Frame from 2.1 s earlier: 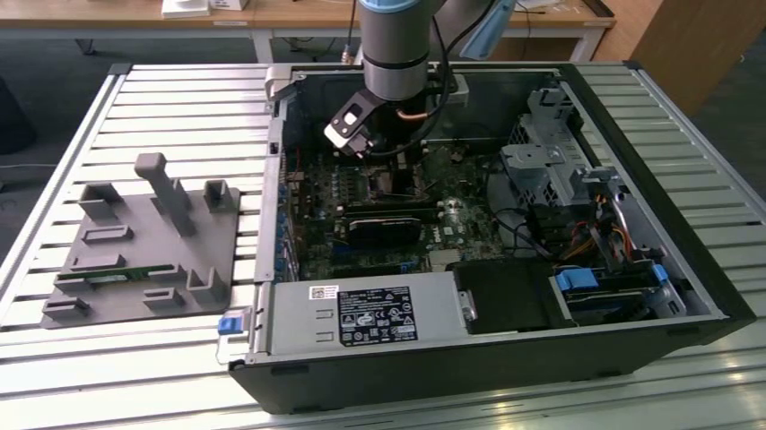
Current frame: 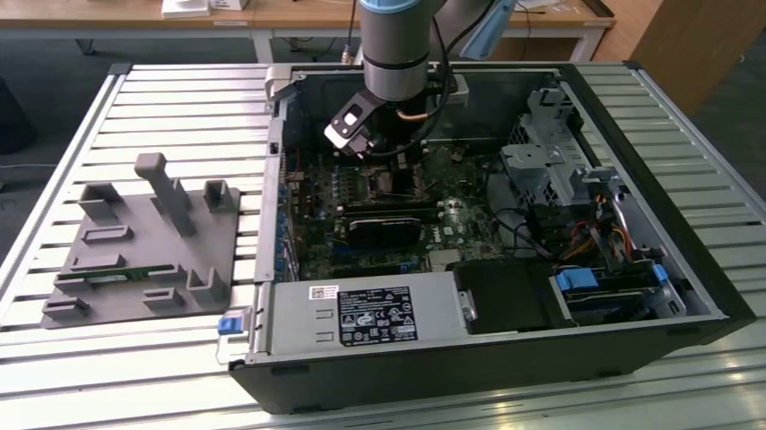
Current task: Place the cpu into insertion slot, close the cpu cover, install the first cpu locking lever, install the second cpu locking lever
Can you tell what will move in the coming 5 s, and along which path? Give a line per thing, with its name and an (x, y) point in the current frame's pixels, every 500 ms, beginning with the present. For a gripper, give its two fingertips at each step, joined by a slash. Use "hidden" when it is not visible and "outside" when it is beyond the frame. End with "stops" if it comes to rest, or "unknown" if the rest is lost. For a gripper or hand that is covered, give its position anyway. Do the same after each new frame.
gripper: (398, 203)/(394, 179) (398, 203)/(394, 179) (398, 203)/(394, 179) (398, 202)/(394, 179) (398, 202)/(394, 179) (398, 202)/(394, 178) (398, 199)/(394, 175) (399, 195)/(394, 171) (398, 193)/(395, 175) (397, 189)/(396, 181) (397, 184)/(397, 184)

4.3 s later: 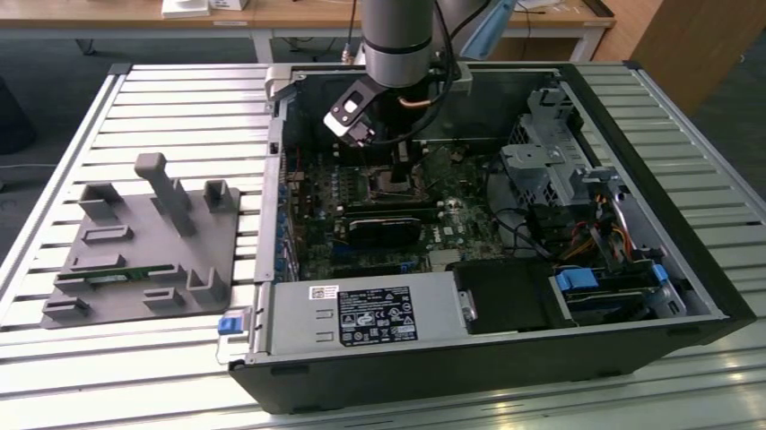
gripper: (398, 191)/(396, 179) (397, 186)/(396, 183) (397, 184)/(396, 184) (396, 183)/(396, 183) (397, 182)/(397, 182) (397, 181)/(397, 180) (397, 178)/(397, 178) (397, 173)/(397, 173) stops

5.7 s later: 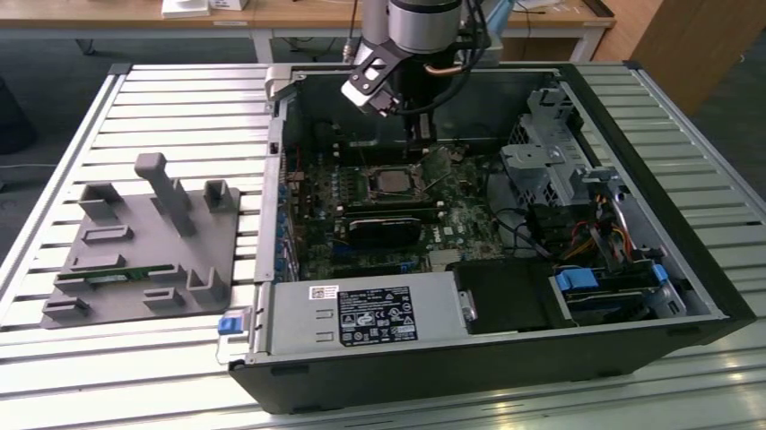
gripper: (413, 167)/(413, 167) (413, 165)/(413, 165) (423, 165)/(423, 164) (430, 164)/(430, 164) (431, 164)/(431, 164) (441, 164)/(440, 164) (444, 162)/(444, 162) (449, 163)/(449, 162) (454, 162)/(454, 162) stops

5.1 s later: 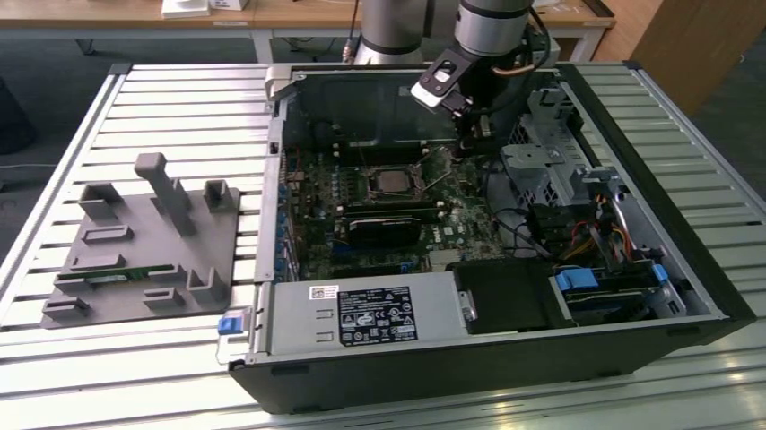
metal CPU socket cover: (436, 167) (435, 167) (434, 166) (433, 166) (429, 164) (426, 162) (423, 162) (419, 162) (414, 162) (403, 166) (394, 179)
gripper: (460, 164)/(460, 164) (459, 166)/(459, 166) (457, 167)/(457, 167) (452, 167)/(452, 167) (447, 167)/(447, 167) (444, 167)/(444, 167) (439, 168)/(439, 167) (436, 168)/(435, 168) (430, 168)/(430, 168) (425, 169)/(425, 168) (421, 169)/(421, 168)

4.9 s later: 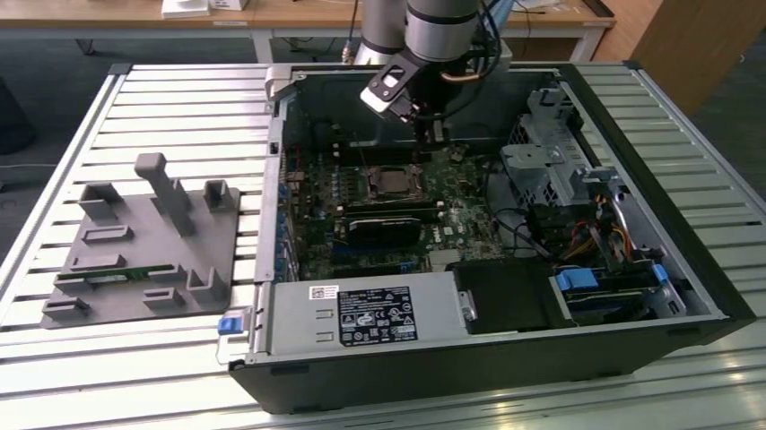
gripper: (422, 169)/(421, 168) (418, 169)/(417, 169) (415, 170)/(415, 169) (414, 173)/(414, 173) (411, 176)/(411, 176) (404, 177)/(403, 177) (401, 179)/(401, 179) (397, 182)/(397, 182) (389, 184)/(389, 184) (386, 186)/(386, 185) (382, 187)/(382, 187)

